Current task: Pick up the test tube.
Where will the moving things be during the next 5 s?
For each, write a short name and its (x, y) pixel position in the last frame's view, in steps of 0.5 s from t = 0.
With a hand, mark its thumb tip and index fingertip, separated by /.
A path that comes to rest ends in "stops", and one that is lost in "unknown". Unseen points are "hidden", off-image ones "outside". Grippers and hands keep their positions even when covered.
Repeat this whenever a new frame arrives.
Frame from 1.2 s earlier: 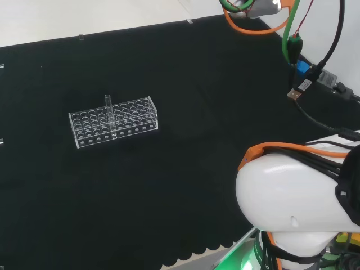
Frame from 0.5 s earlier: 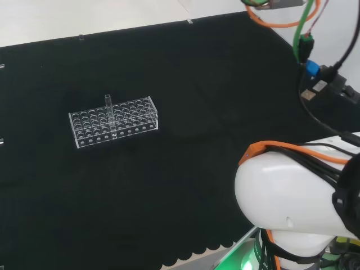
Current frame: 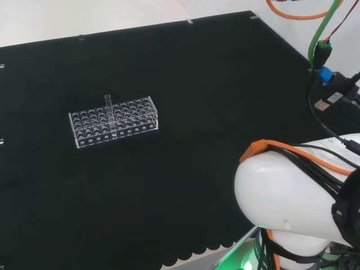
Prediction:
robot hand: outside outside outside (190, 4)/(196, 0) (175, 16)/(182, 0) (160, 29)/(169, 5) (142, 47)/(148, 25) (129, 66)/(133, 45) (117, 83)/(120, 62) (105, 99)/(107, 79) (97, 108)/(97, 90)

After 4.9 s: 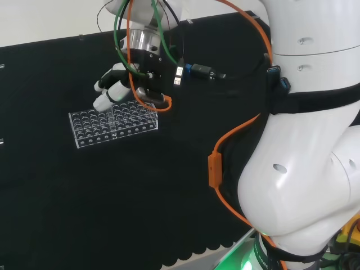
clear test tube: (111, 116) (111, 116) (111, 116) (111, 116) (111, 116) (110, 116) (110, 115) (110, 115) (110, 112) (110, 105) (110, 98)
robot hand: (96, 107)/(97, 88) (98, 113)/(98, 95) (101, 113)/(102, 96) (103, 111)/(103, 96) (103, 109)/(103, 97) (102, 107)/(103, 97) (102, 105)/(102, 96) (103, 105)/(102, 95) (103, 102)/(103, 92) (105, 94)/(104, 84) (105, 86)/(104, 75)

